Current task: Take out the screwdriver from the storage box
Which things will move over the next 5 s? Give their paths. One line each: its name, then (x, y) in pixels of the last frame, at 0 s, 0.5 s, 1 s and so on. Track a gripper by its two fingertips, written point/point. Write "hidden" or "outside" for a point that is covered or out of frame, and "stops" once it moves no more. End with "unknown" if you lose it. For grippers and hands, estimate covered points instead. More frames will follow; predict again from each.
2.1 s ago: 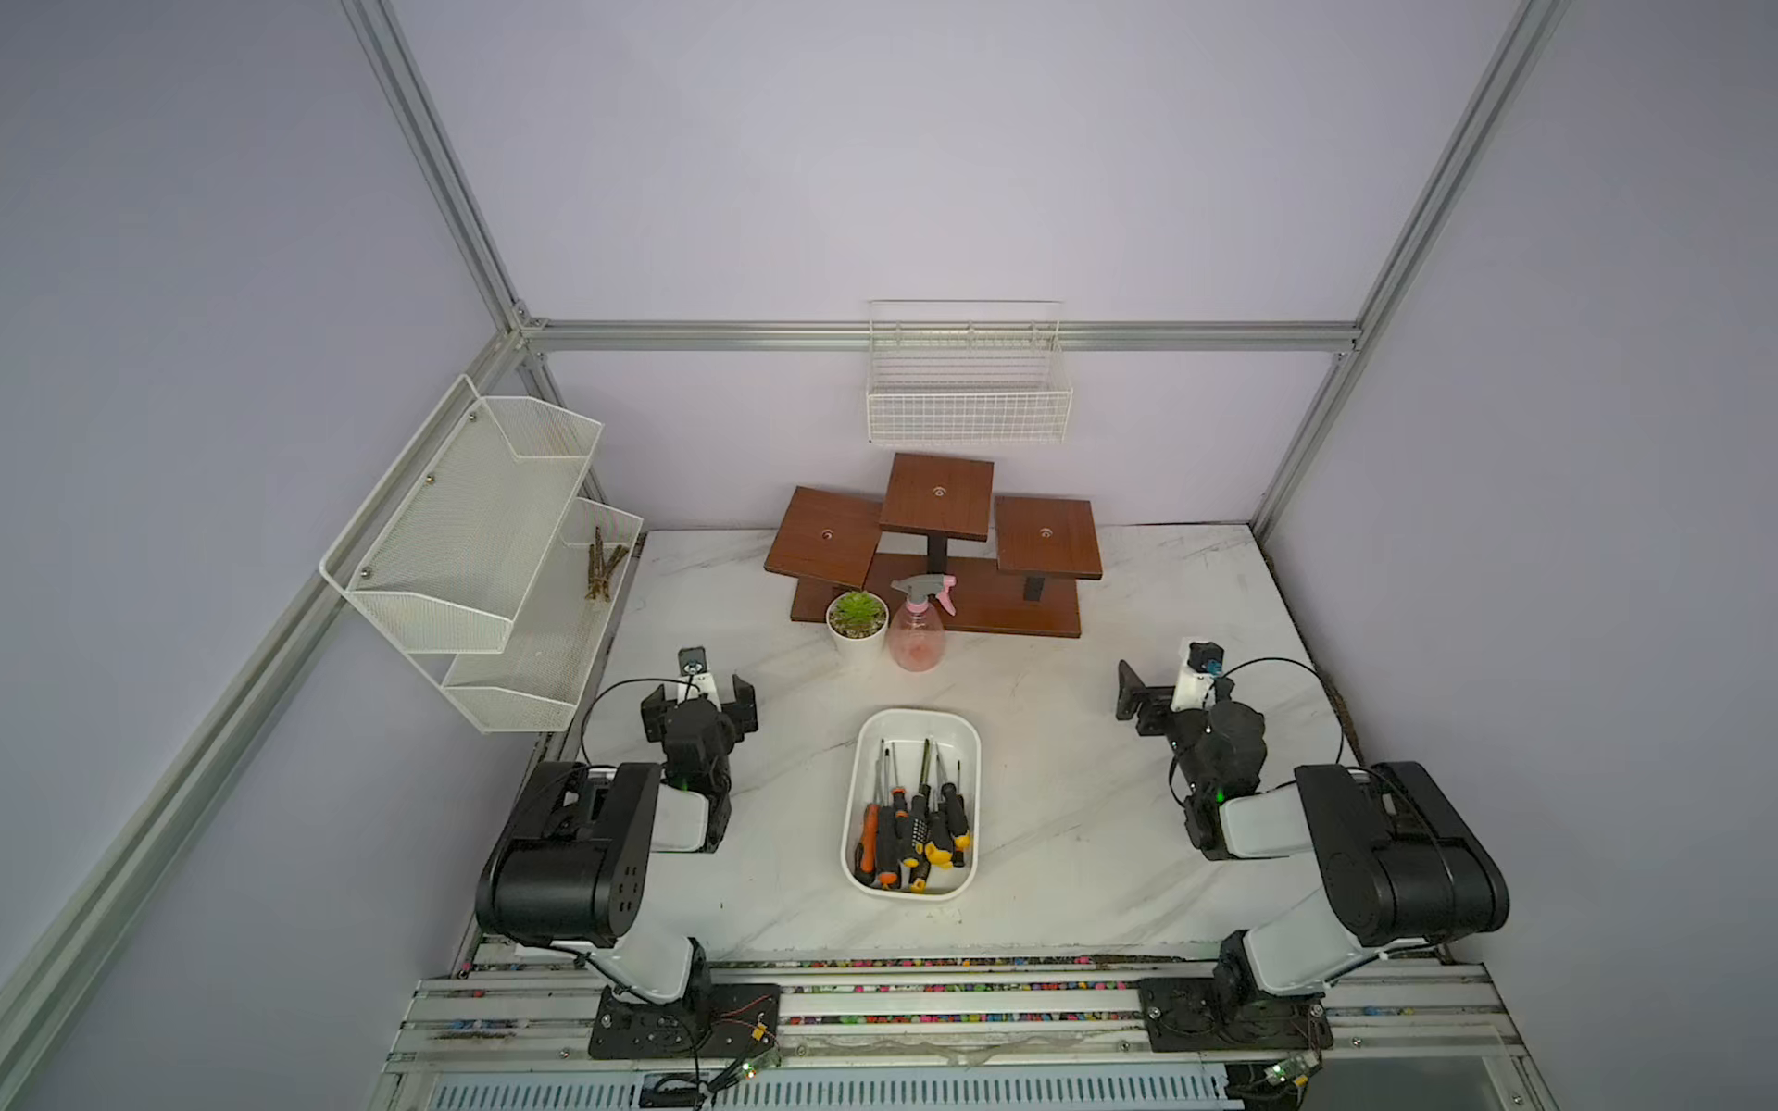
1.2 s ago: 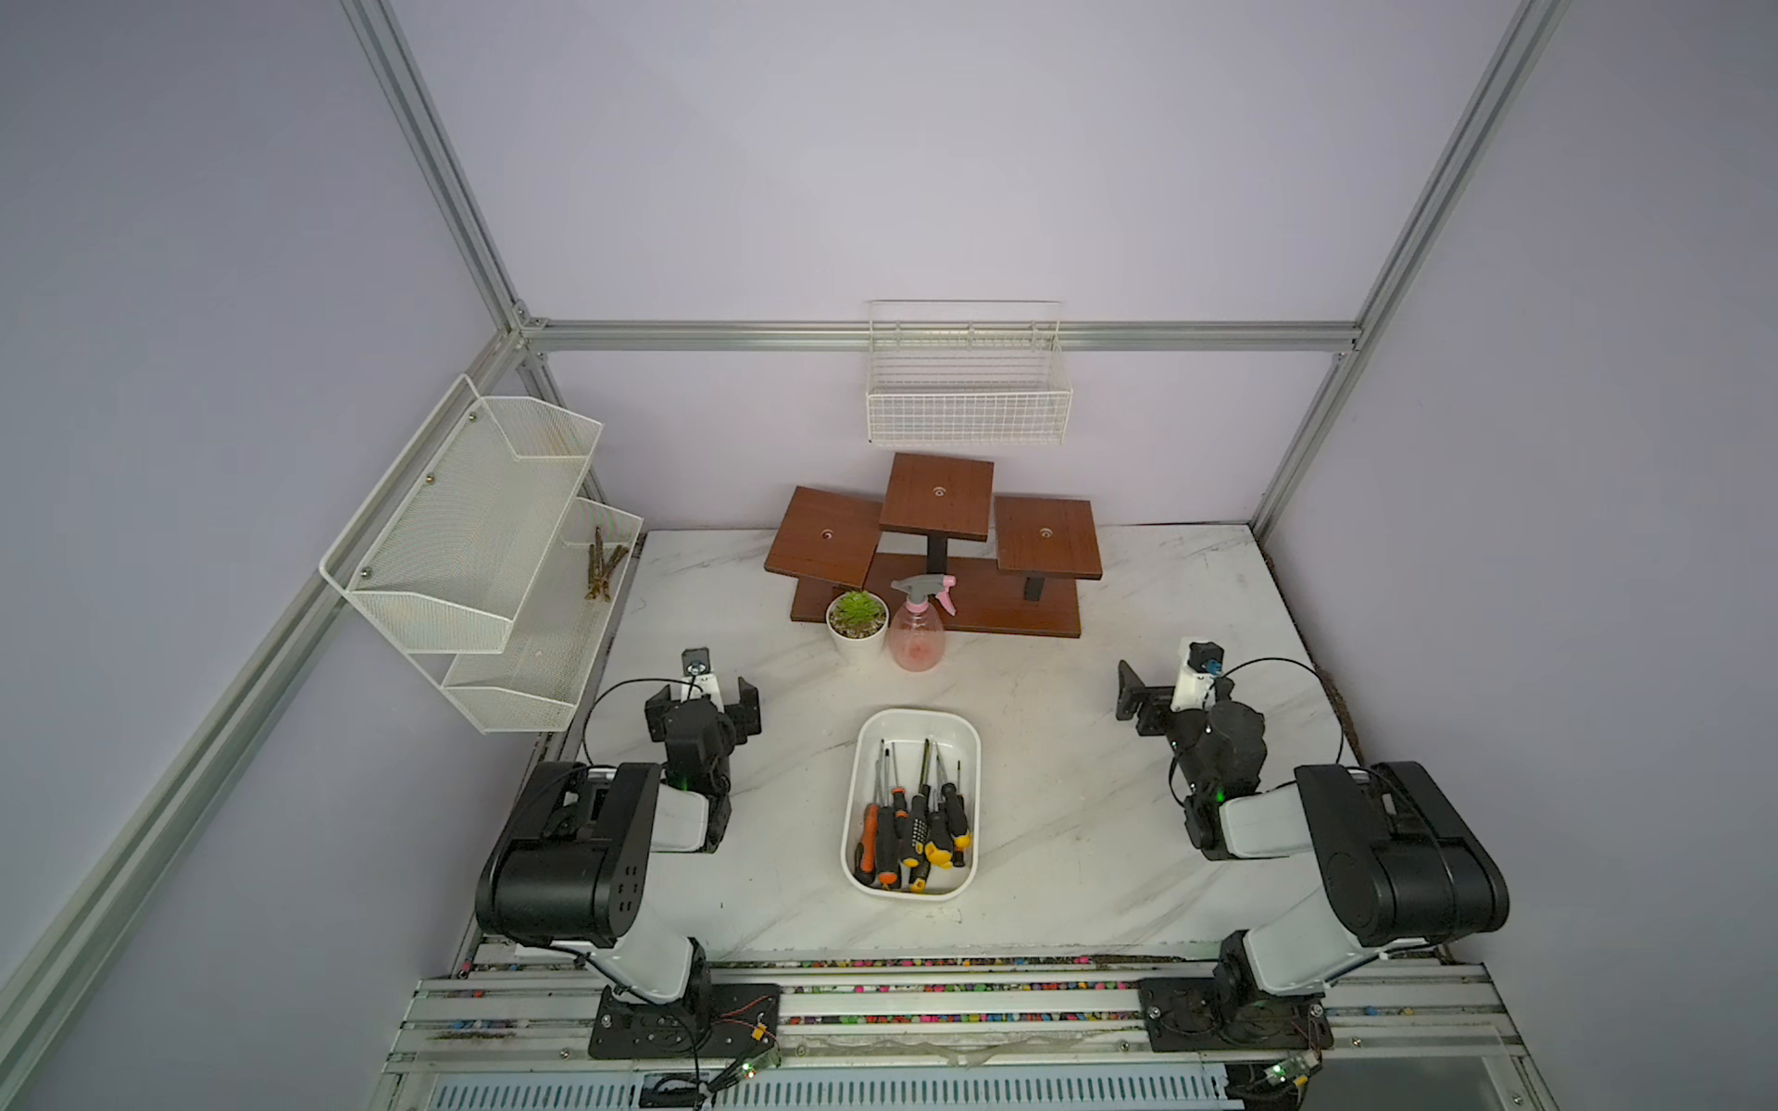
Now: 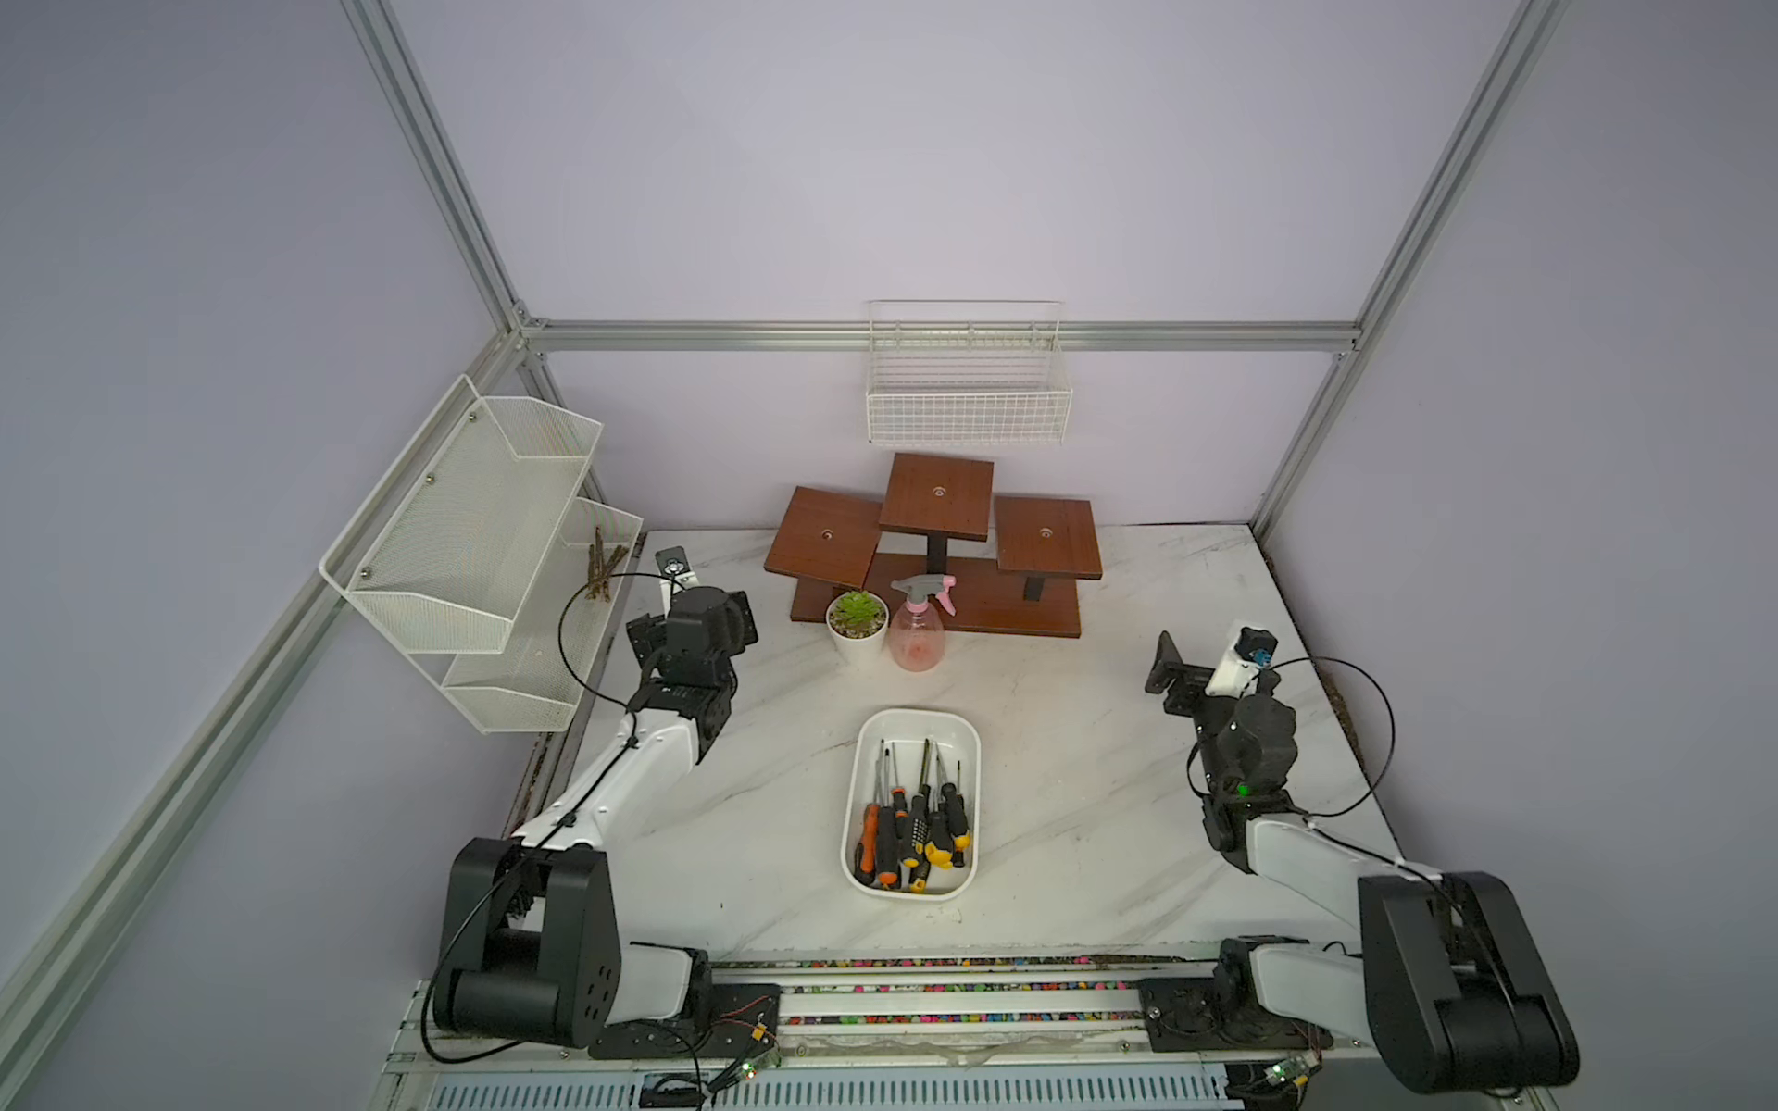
white storage box: (911, 803) (911, 803) (911, 803) (911, 803) (914, 790) (919, 768) (913, 747) (902, 740) (899, 736) stops
stubby black screwdriver with yellow cap: (914, 867) (914, 867) (914, 867) (914, 867) (919, 851) (928, 826) (928, 804) (919, 798) (915, 792) stops
long black and yellow screwdriver: (900, 817) (900, 817) (900, 817) (900, 817) (906, 804) (916, 782) (918, 762) (911, 757) (907, 752) stops
black screwdriver with yellow end: (920, 822) (920, 822) (920, 822) (920, 822) (921, 815) (924, 802) (917, 787) (908, 782) (904, 777) stops
robot's left gripper: (654, 619)/(726, 599) (765, 701)/(837, 693) (822, 748)/(879, 747) (838, 749)/(871, 748) (858, 739)/(870, 739) (864, 719)/(869, 719) (845, 691)/(849, 690) (835, 688)/(840, 688) stops
robot's right gripper: (1162, 634)/(1231, 644) (1043, 657)/(1105, 650) (946, 750)/(1008, 727) (949, 759)/(1005, 739) (961, 762)/(1013, 744) (963, 752)/(1006, 736) (928, 778)/(963, 762) (927, 781)/(953, 769) (924, 770)/(941, 763) stops

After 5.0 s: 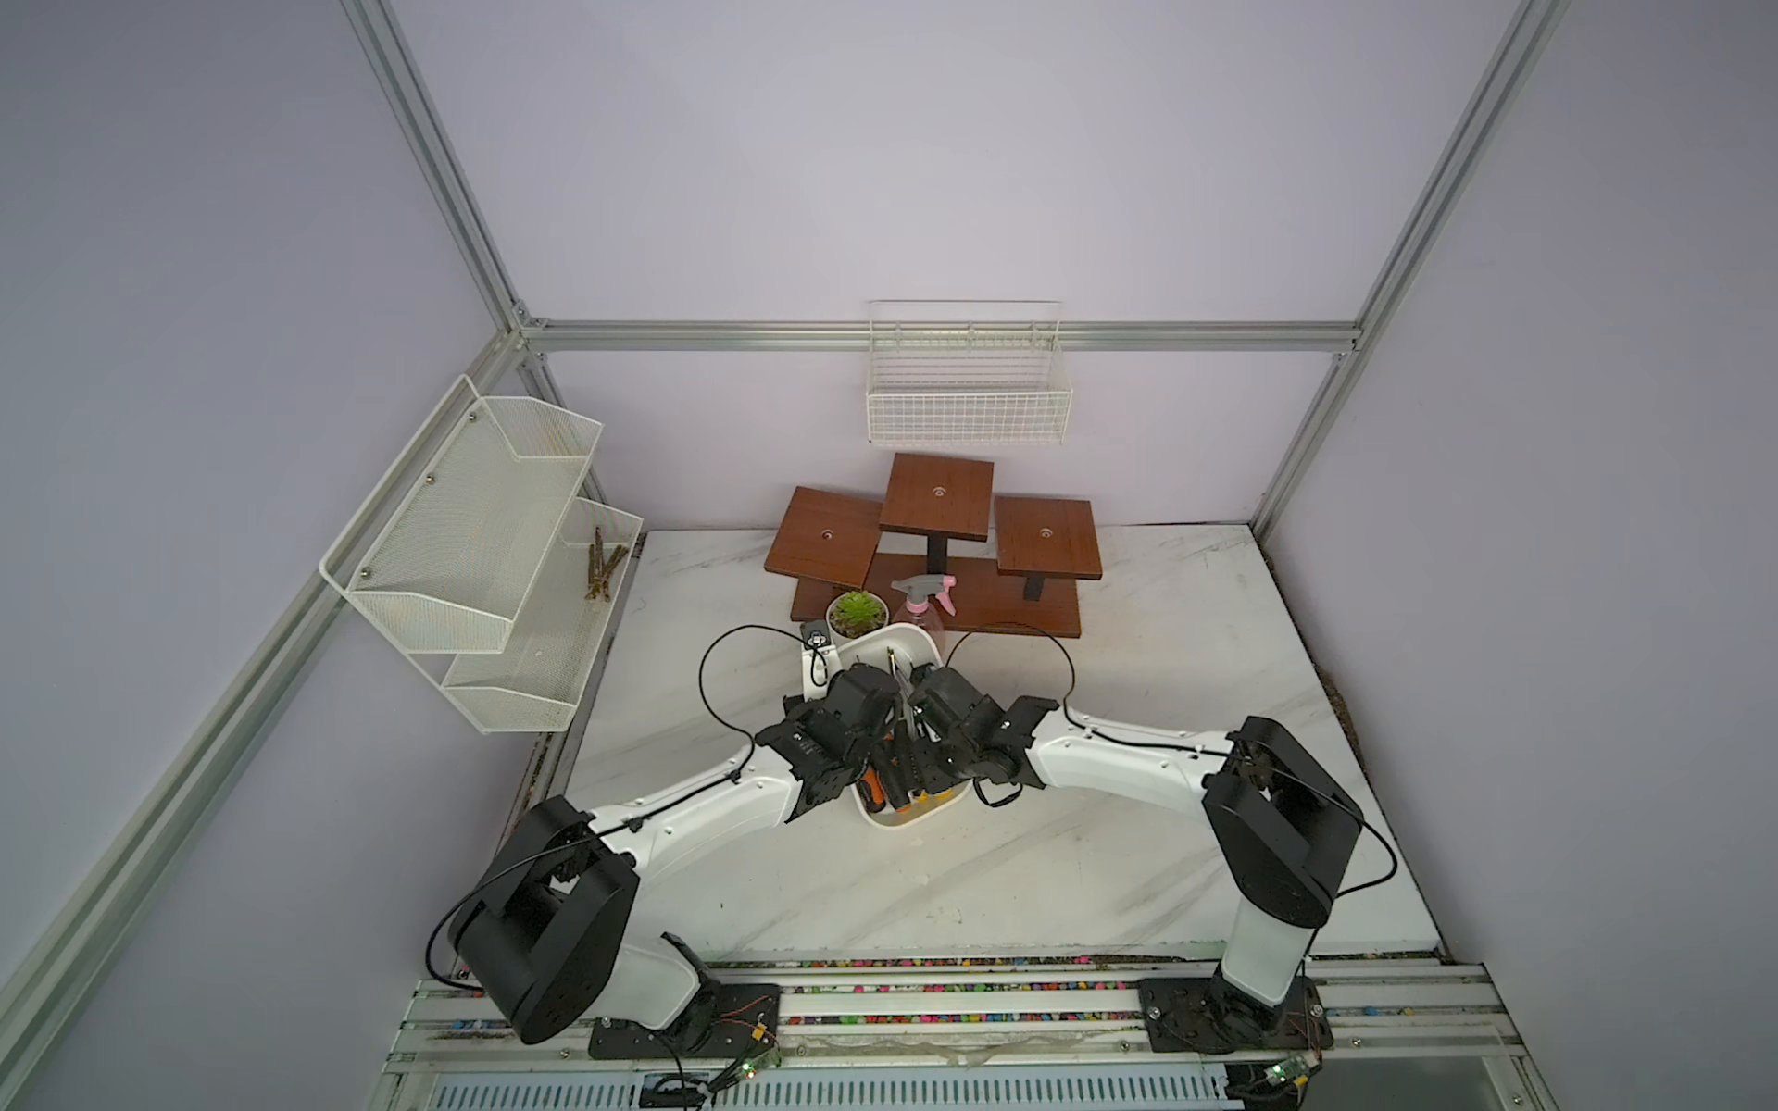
white storage box: (895, 725) (903, 728) (911, 730) (883, 735) (862, 747) stops
stubby black screwdriver with yellow cap: (914, 780) (928, 780) (947, 775) (974, 786) (973, 818) (956, 829) stops
long black and yellow screwdriver: (903, 742) (911, 747) (920, 753) (895, 757) (871, 770) stops
black screwdriver with yellow end: (903, 767) (908, 769) (914, 775) (885, 781) (859, 792) stops
robot's right gripper: (922, 762)/(937, 756) (930, 766)/(944, 760) (931, 758)/(946, 752) (952, 762)/(967, 756) (960, 812)/(976, 808) (939, 825)/(954, 822) (935, 823)/(950, 821) (937, 821)/(952, 820) stops

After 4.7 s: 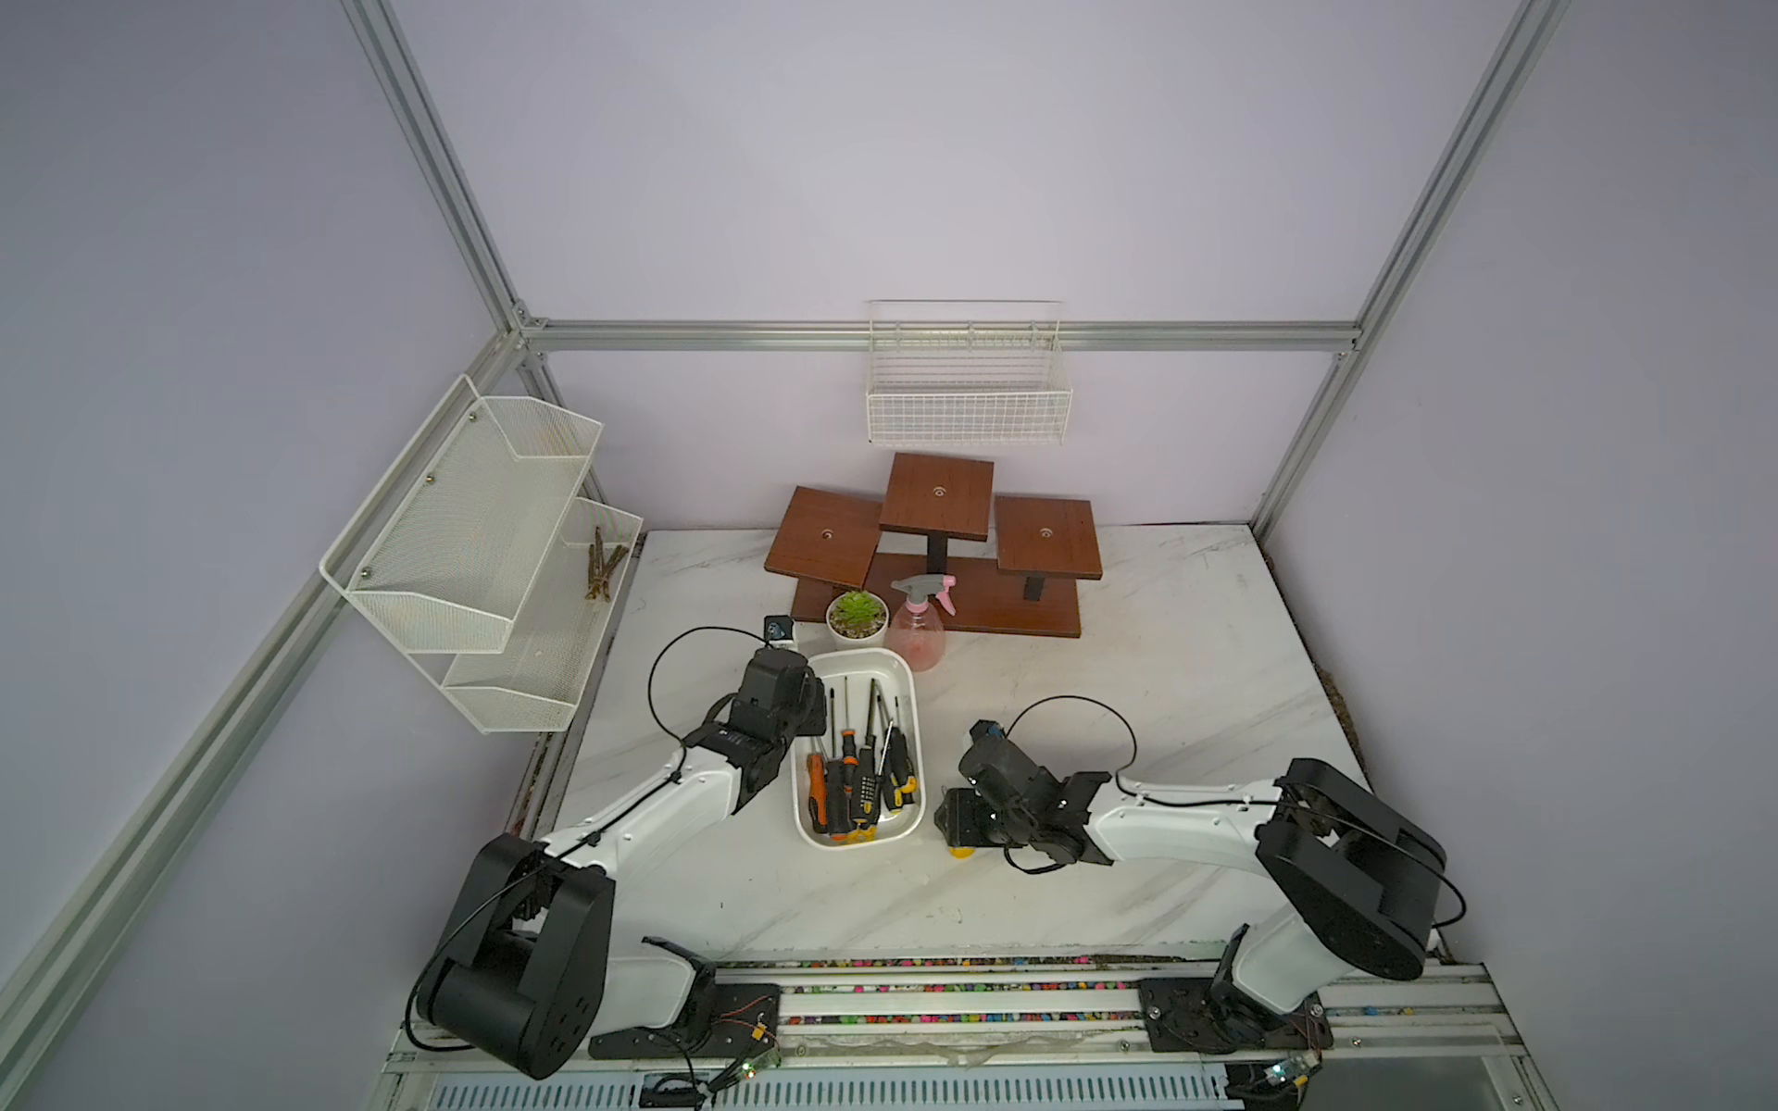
long black and yellow screwdriver: (867, 772) (866, 772) (863, 772) (861, 773) (861, 775) (861, 772) (863, 768) (869, 760) (907, 765) (954, 790) (988, 800)
black screwdriver with yellow end: (853, 792) (853, 792) (853, 792) (853, 794) (853, 797) (858, 799) (866, 802) (876, 806) (887, 813) stops
robot's right gripper: (937, 819)/(963, 820) (939, 804)/(967, 803) (896, 772)/(927, 765) (856, 785)/(882, 778) (857, 775)/(880, 770) (849, 761)/(869, 757) (853, 759)/(863, 757) (849, 754)/(860, 751) (889, 759)/(900, 756) (950, 792)/(962, 790) (977, 790)/(988, 788)

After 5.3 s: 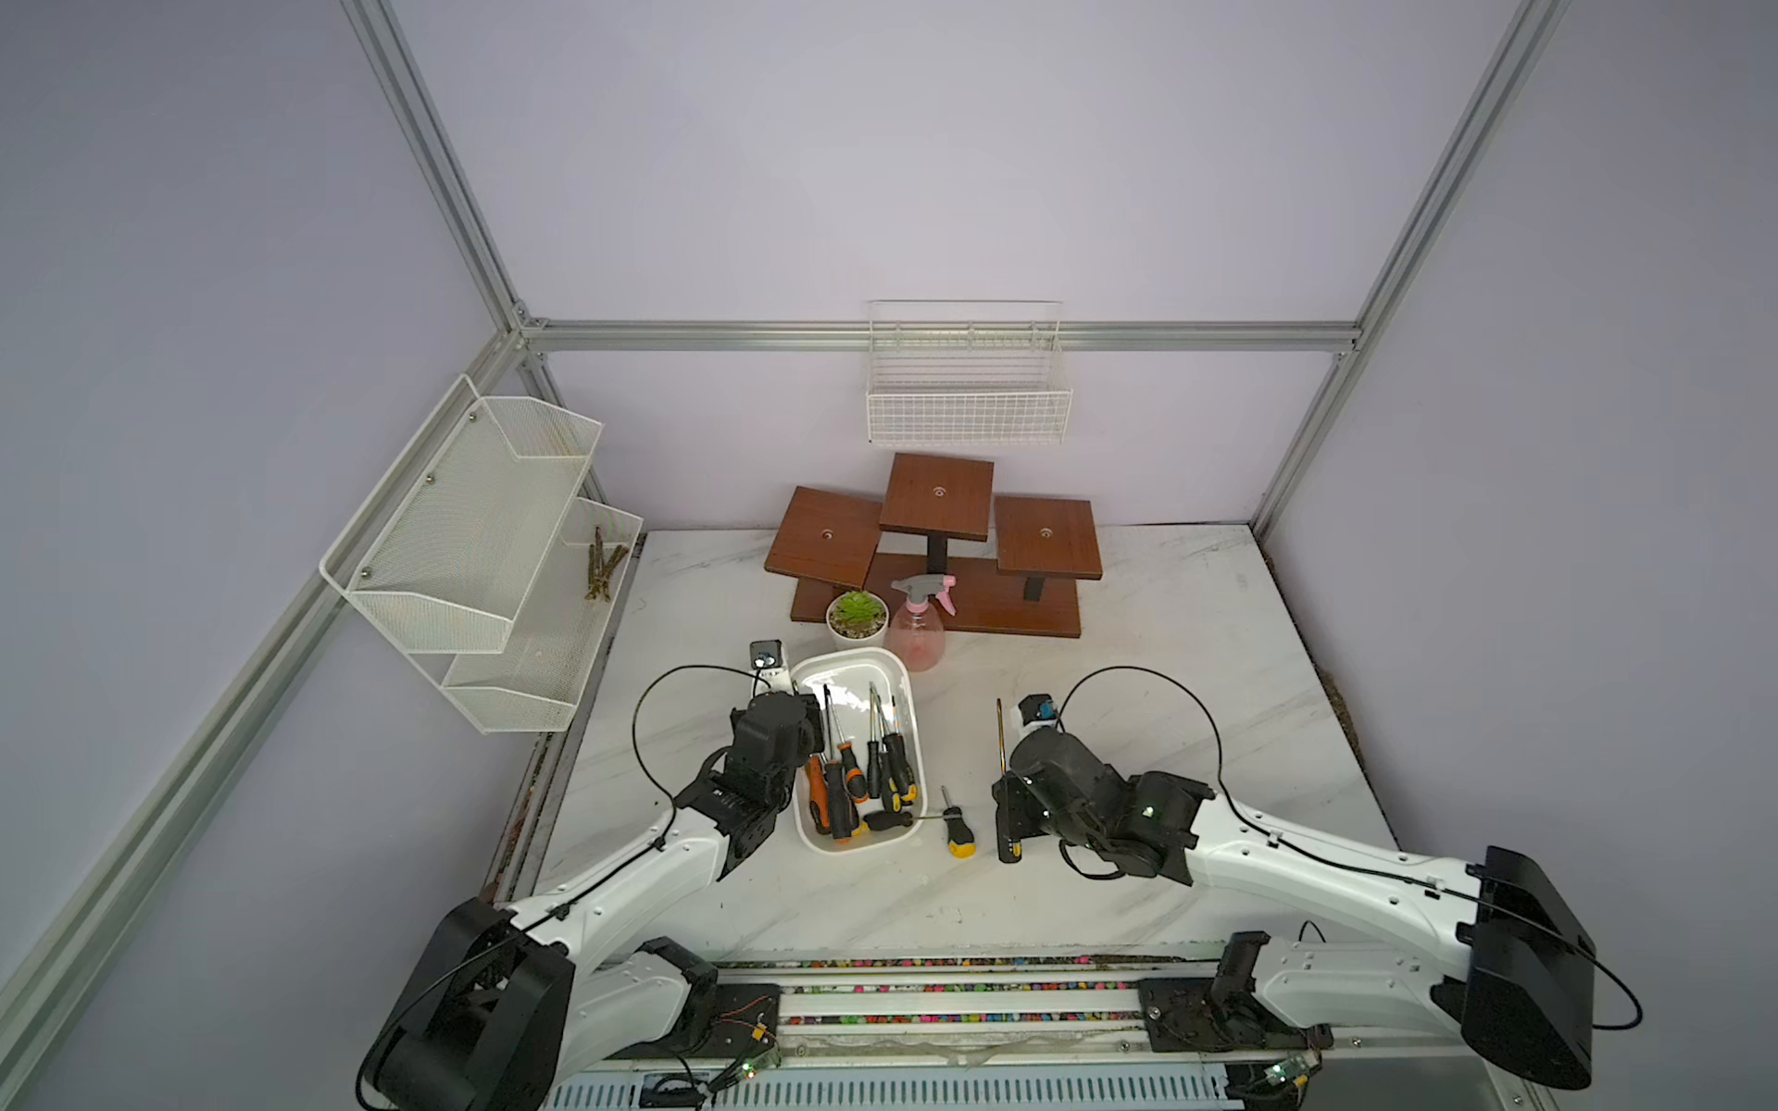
long black and yellow screwdriver: (1006, 797) (995, 830) stops
robot's right gripper: (996, 790)/(1007, 789) (986, 823)/(997, 822) (978, 823)/(989, 822) (979, 820)/(989, 820) (974, 819)/(994, 818) (974, 814)/(995, 813) (969, 804)/(986, 803) (945, 814)/(960, 812) (932, 813)/(946, 811) (934, 816)/(948, 814) (946, 846)/(961, 844)

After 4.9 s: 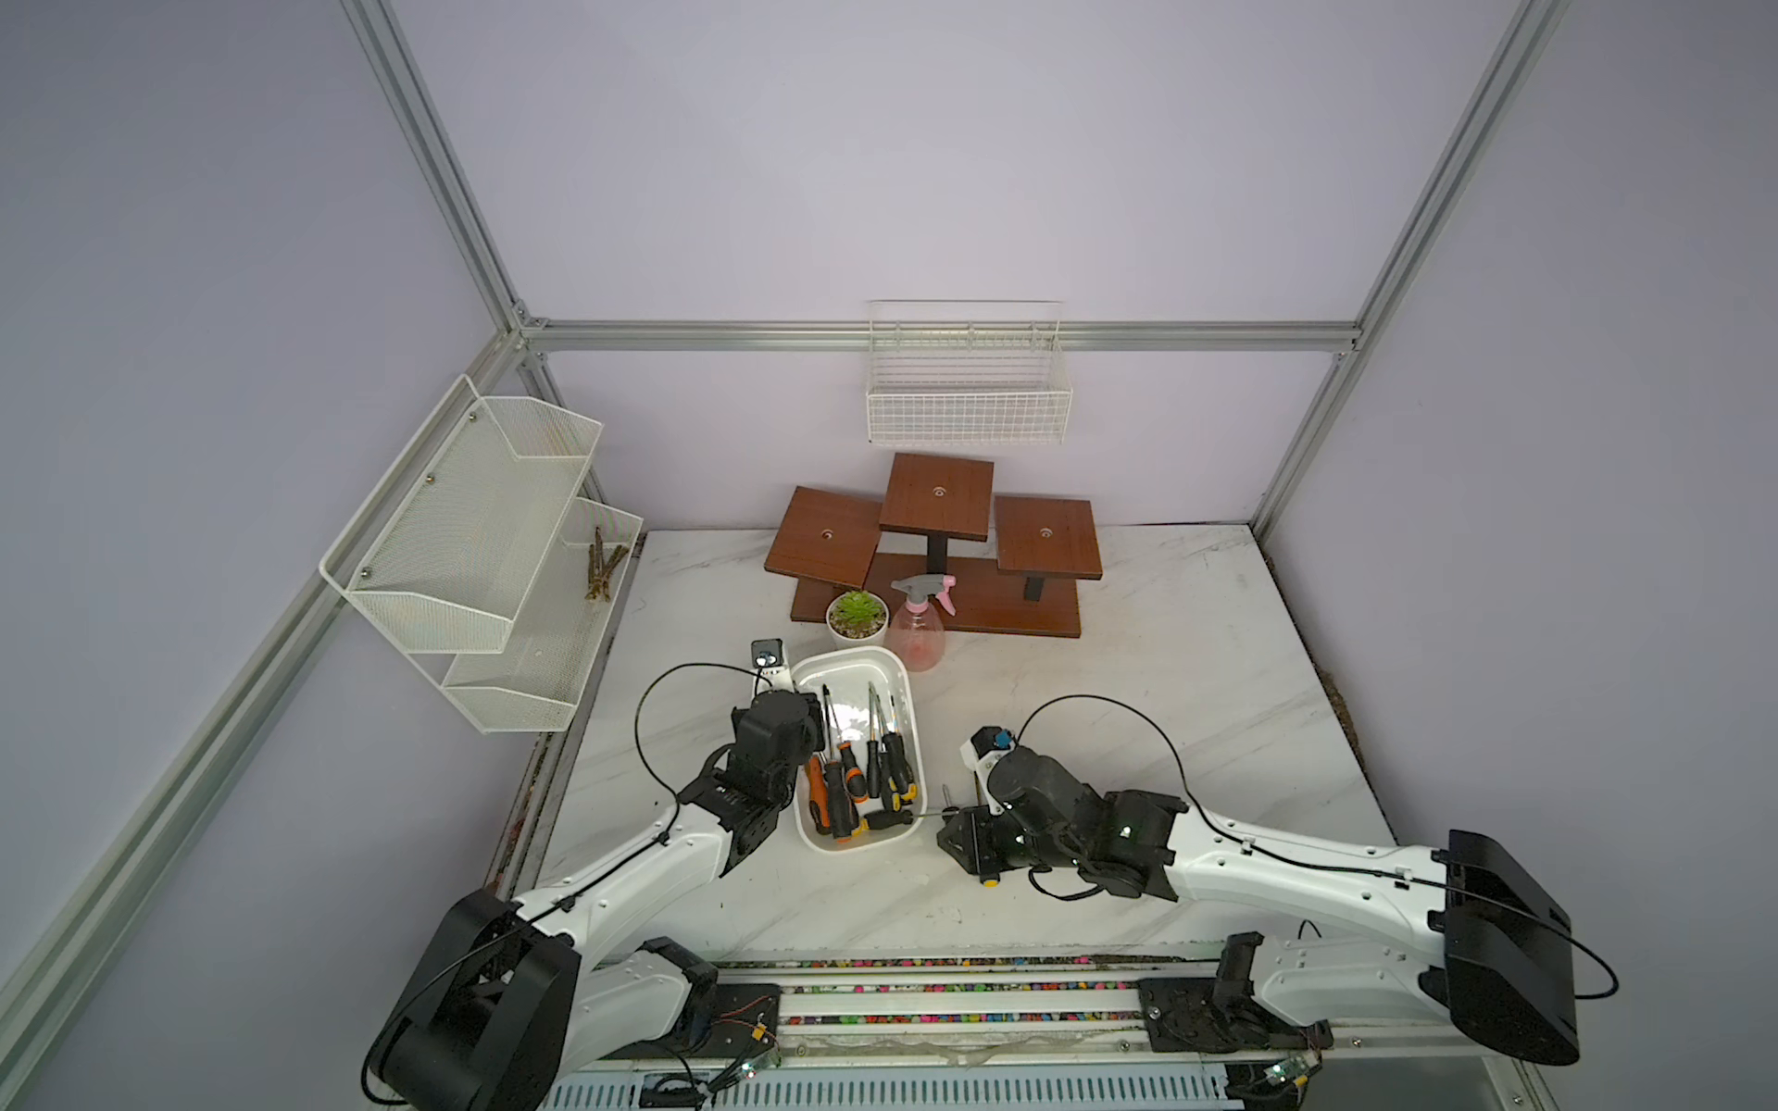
black screwdriver with yellow end: (895, 817) (895, 814) (892, 811) (880, 802) (861, 786) (861, 786) (861, 786) (861, 786) (861, 786) (864, 786) (880, 784)
robot's right gripper: (939, 839)/(954, 837) (935, 824)/(951, 822) (924, 798)/(934, 797) (897, 771)/(899, 770) (849, 742)/(853, 742) (843, 747)/(865, 739) (869, 752)/(891, 745) (866, 782)/(886, 776) (851, 784)/(870, 779) stops

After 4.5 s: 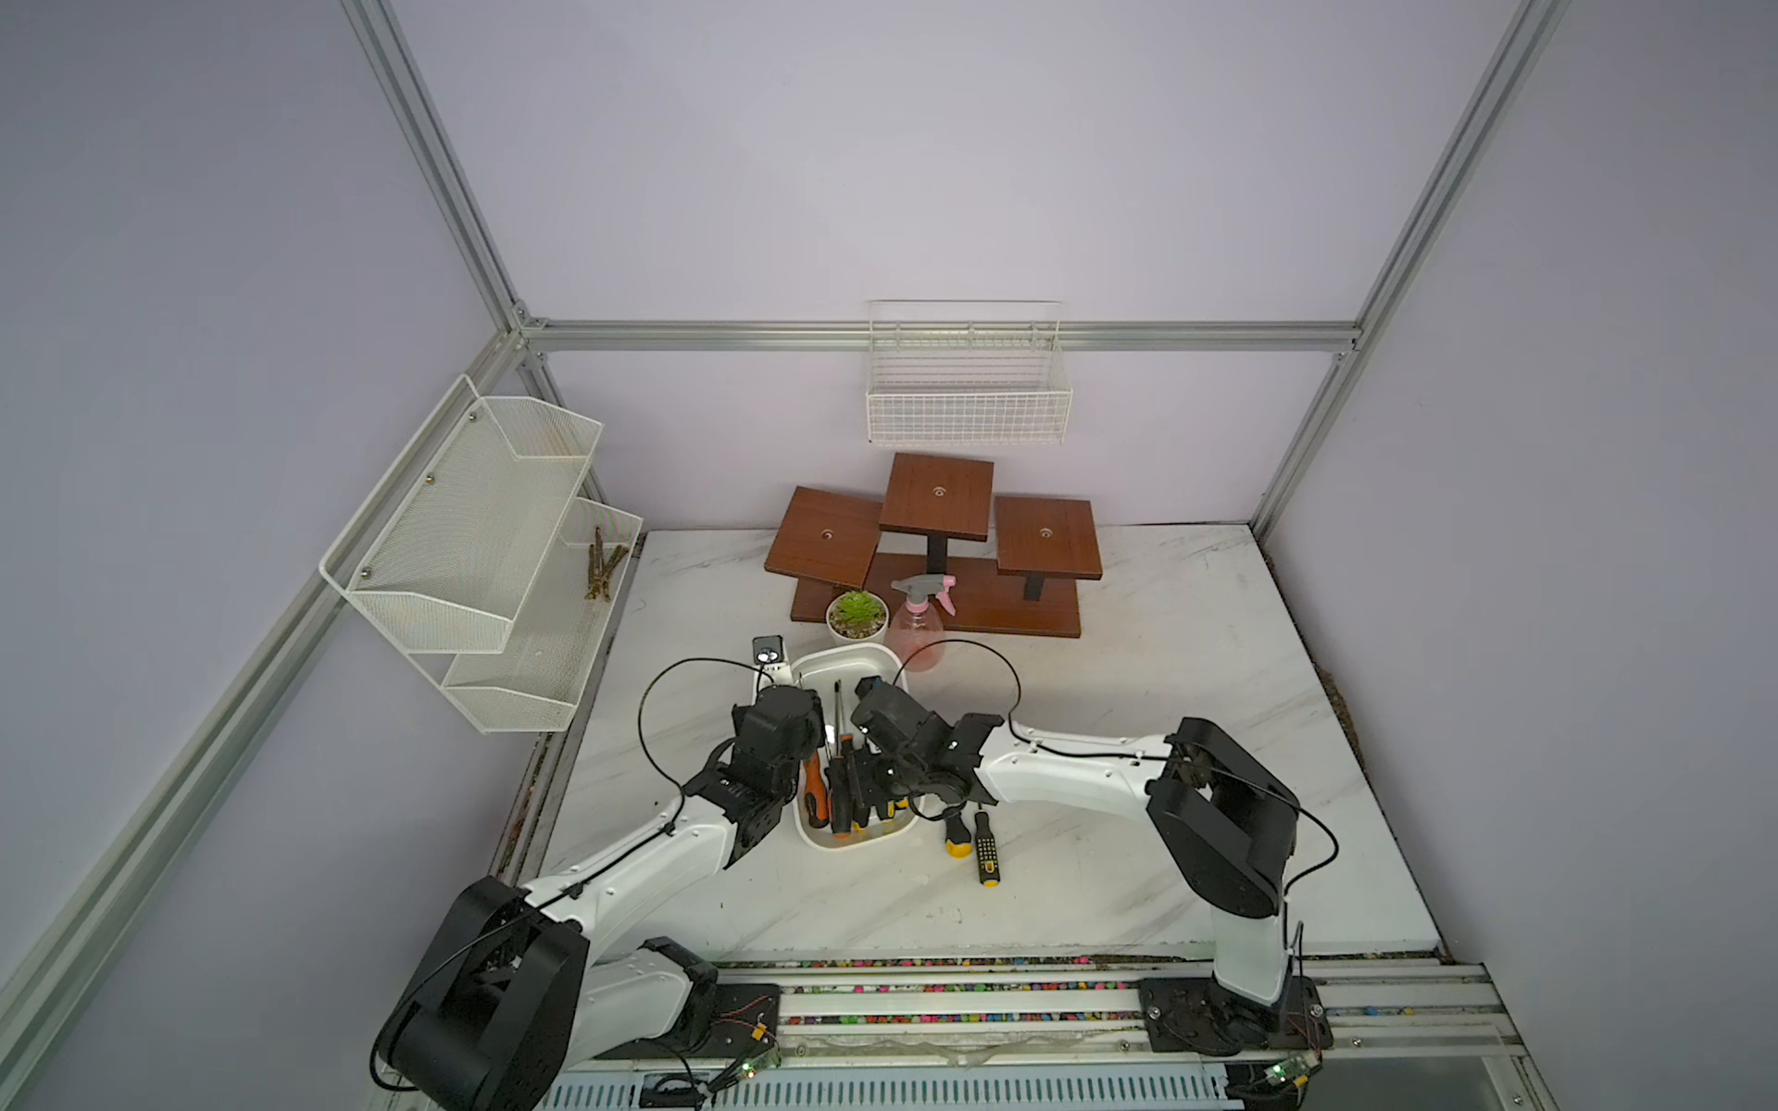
black screwdriver with yellow end: (864, 786) (880, 784) (896, 781) (963, 807) (1025, 842) (1008, 844) stops
robot's right gripper: (849, 781)/(858, 778) (851, 775)/(859, 772) (865, 758)/(874, 754) (957, 798)/(965, 794) (1014, 825)/(1023, 823) (998, 825)/(1006, 823) (995, 825)/(1003, 823) (993, 824)/(1001, 823) (991, 829)/(1008, 827) (994, 826)/(1011, 825) (978, 796)/(998, 796)

